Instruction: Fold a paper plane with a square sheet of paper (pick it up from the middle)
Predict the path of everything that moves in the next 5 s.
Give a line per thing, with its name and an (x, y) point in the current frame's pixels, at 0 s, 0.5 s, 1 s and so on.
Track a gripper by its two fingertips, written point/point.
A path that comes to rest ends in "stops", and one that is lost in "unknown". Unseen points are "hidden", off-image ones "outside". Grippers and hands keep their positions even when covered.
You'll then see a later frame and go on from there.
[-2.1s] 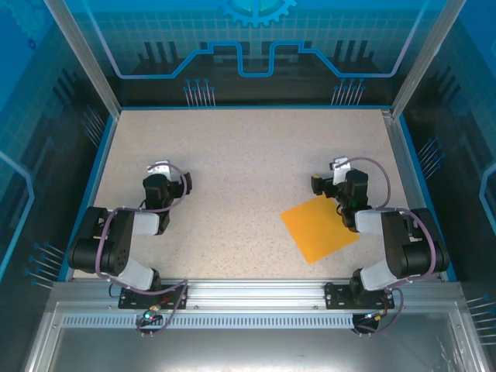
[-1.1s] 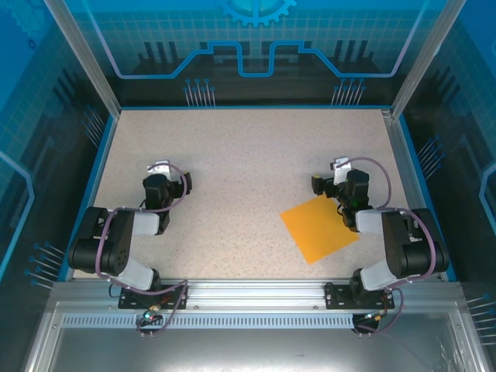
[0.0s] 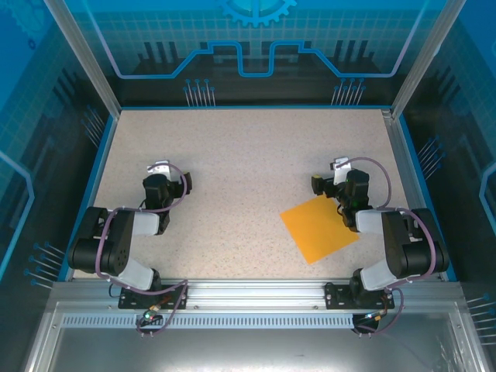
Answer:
orange square paper sheet: (319, 227) (319, 227) (319, 227) (319, 227) (310, 223) (292, 215) (272, 205) (264, 203) stops
robot's left gripper: (157, 177)/(183, 174) (149, 165)/(176, 160) (153, 182)/(174, 169) (180, 198)/(195, 187) (196, 207)/(212, 197) (202, 212)/(218, 203) (202, 209)/(219, 202) (207, 205)/(225, 198) (204, 200)/(223, 193) (204, 200)/(223, 193) (207, 203)/(226, 194)
robot's right gripper: (317, 176)/(342, 171) (321, 158)/(348, 156) (296, 201)/(316, 204) (291, 224)/(311, 226) (284, 225)/(303, 231) (242, 202)/(258, 210) (242, 185)/(259, 190) (263, 182)/(280, 188) (267, 183)/(284, 191) (257, 193)/(284, 192) (257, 203)/(283, 201)

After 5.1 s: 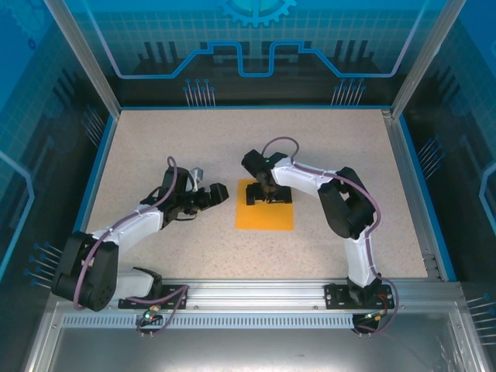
orange square paper sheet: (265, 205) (265, 205) (265, 204) (265, 204) (258, 200) (247, 195) (249, 198) (253, 200) (251, 200) (249, 200) (246, 198)
robot's left gripper: (208, 203)/(227, 194) (210, 204)/(228, 196) (210, 203)/(229, 195) (210, 203)/(229, 194) (209, 205)/(228, 196) (209, 201)/(224, 187) (219, 206)/(230, 192) (228, 206)/(240, 193) (228, 208)/(241, 196) (226, 208)/(239, 196) (223, 205)/(237, 194)
robot's right gripper: (256, 203)/(282, 202) (253, 202)/(278, 203) (254, 203)/(277, 203) (255, 203)/(275, 203) (258, 202)/(267, 202) (243, 183)/(249, 187) (250, 192)/(258, 198) (252, 198)/(266, 204) (252, 204)/(264, 206) (252, 204)/(259, 205) (245, 201)/(251, 205)

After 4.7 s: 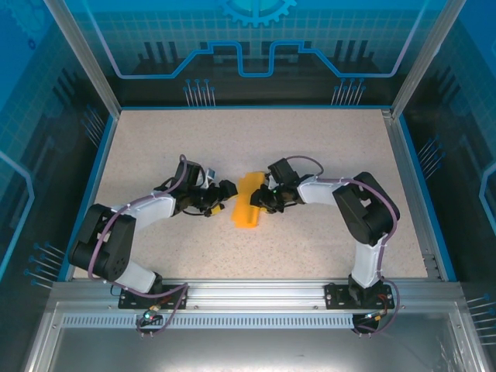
robot's left gripper: (224, 206)/(238, 195) (222, 206)/(237, 194) (221, 207)/(236, 195) (217, 200)/(231, 187) (226, 195)/(237, 185) (233, 192)/(236, 188) (235, 191)/(235, 191) (236, 192)/(236, 192) (224, 197)/(230, 191) (214, 197)/(223, 191) (213, 197)/(222, 191)
robot's right gripper: (251, 205)/(257, 208) (245, 201)/(254, 206) (248, 196)/(260, 201) (246, 194)/(258, 199) (246, 199)/(258, 202) (245, 200)/(257, 203) (250, 195)/(262, 201) (249, 193)/(259, 197) (252, 195)/(263, 199) (253, 201)/(264, 203) (253, 200)/(265, 203)

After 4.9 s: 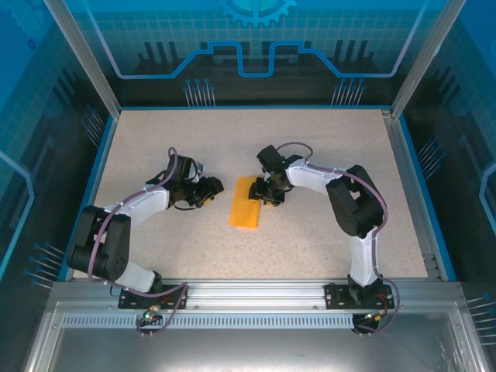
robot's left gripper: (213, 198)/(222, 191) (213, 197)/(223, 191) (213, 197)/(222, 191) (214, 198)/(223, 191) (215, 198)/(224, 192) (228, 195)/(228, 195) (238, 196)/(238, 196) (238, 200)/(238, 200) (239, 201)/(239, 201) (239, 201)/(239, 200) (236, 198)/(239, 195)

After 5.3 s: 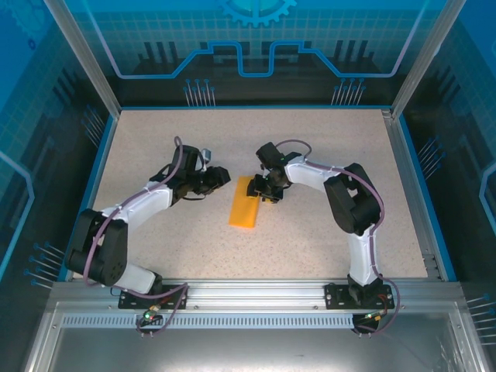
robot's left gripper: (223, 183)/(229, 179) (216, 190)/(222, 186) (233, 192)/(233, 191) (240, 197)/(240, 197) (240, 201)/(240, 201) (240, 201)/(240, 201) (240, 201)/(240, 201) (240, 201)/(240, 201) (240, 201)/(241, 200) (229, 188)/(234, 185) (224, 188)/(230, 185)
robot's right gripper: (251, 197)/(264, 200) (251, 197)/(264, 200) (251, 197)/(264, 201) (251, 197)/(264, 201) (251, 197)/(264, 201) (258, 188)/(265, 190) (251, 199)/(253, 200) (254, 196)/(264, 199) (252, 202)/(261, 204) stops

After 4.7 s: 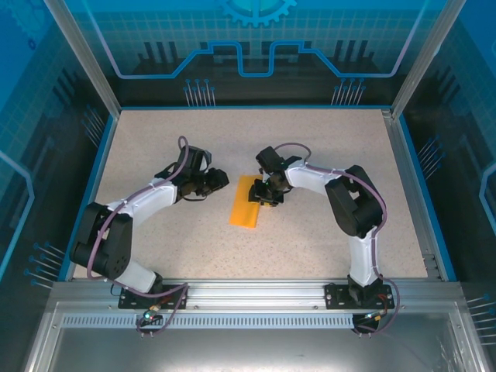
robot's left gripper: (221, 185)/(227, 182) (227, 191)/(232, 188) (237, 192)/(237, 192) (240, 196)/(241, 196) (241, 201)/(241, 200) stops
robot's right gripper: (253, 202)/(263, 204) (253, 202)/(263, 204) (253, 202)/(263, 204) (253, 202)/(263, 205) (253, 202)/(263, 205) (254, 200)/(265, 203) (249, 193)/(250, 194) (253, 203)/(254, 204) (256, 207)/(258, 208) (252, 207)/(253, 208) (254, 211)/(256, 212)

